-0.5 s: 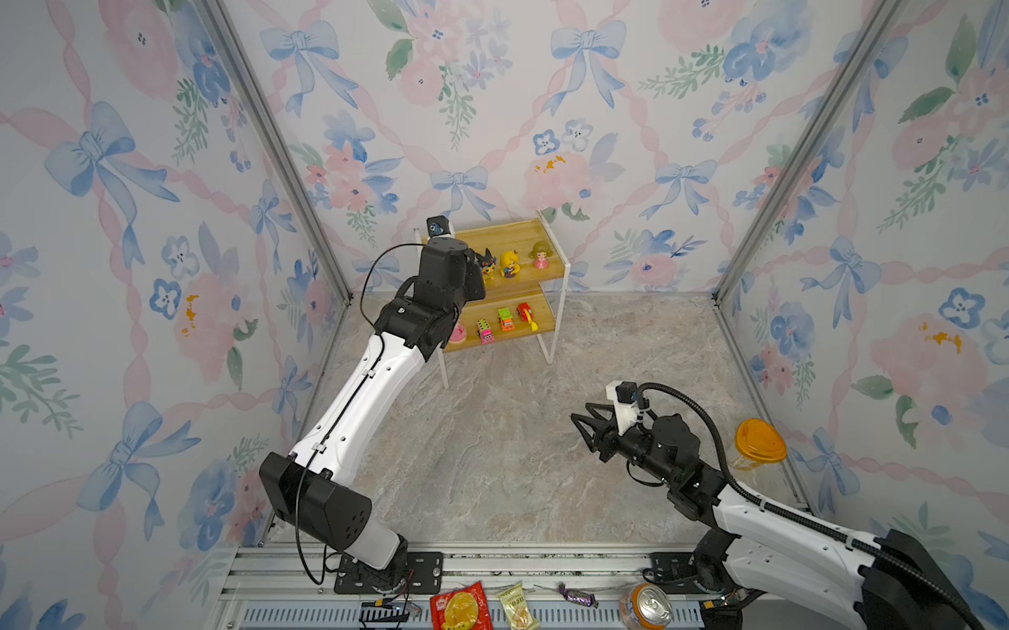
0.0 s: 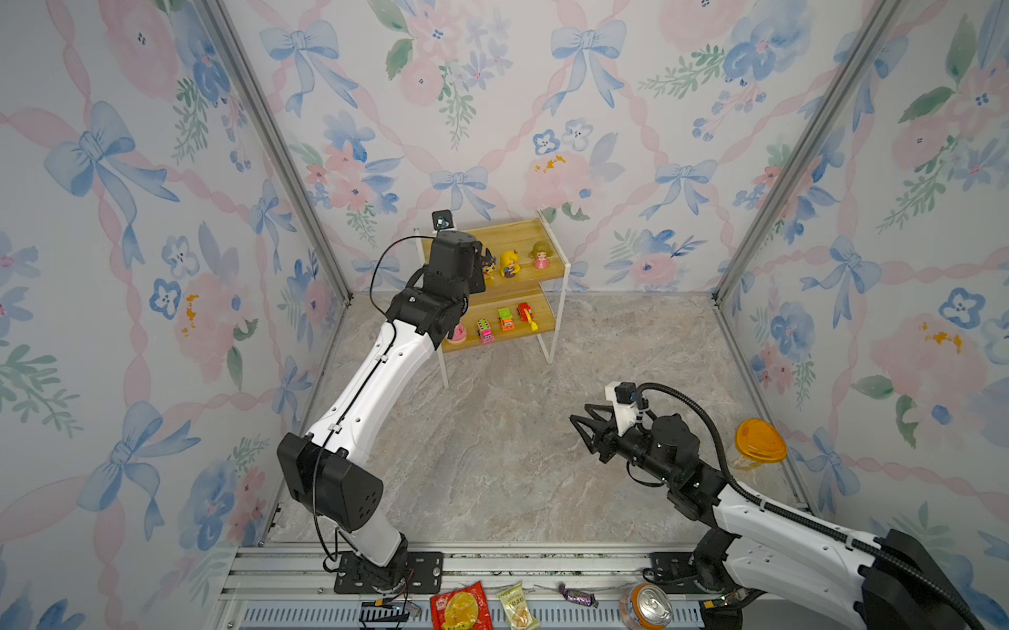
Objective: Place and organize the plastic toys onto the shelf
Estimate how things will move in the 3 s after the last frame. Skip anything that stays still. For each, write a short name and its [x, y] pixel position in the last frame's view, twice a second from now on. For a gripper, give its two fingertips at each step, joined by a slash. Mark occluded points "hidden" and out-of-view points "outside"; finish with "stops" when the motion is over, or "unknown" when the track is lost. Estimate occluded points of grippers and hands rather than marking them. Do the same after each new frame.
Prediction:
robot's left gripper: [454, 262]/[464, 260] [447, 259]/[461, 257] [445, 261]/[464, 260] [439, 253]/[466, 250] [392, 275]/[441, 265] [383, 385]/[423, 376] [386, 390]/[426, 385]
robot's right gripper: [571, 417]/[585, 407] [570, 419]/[584, 409] [570, 419]/[585, 408] [569, 420]/[583, 410] [580, 413]/[610, 396] [664, 386]/[707, 393] [656, 378]/[695, 382]

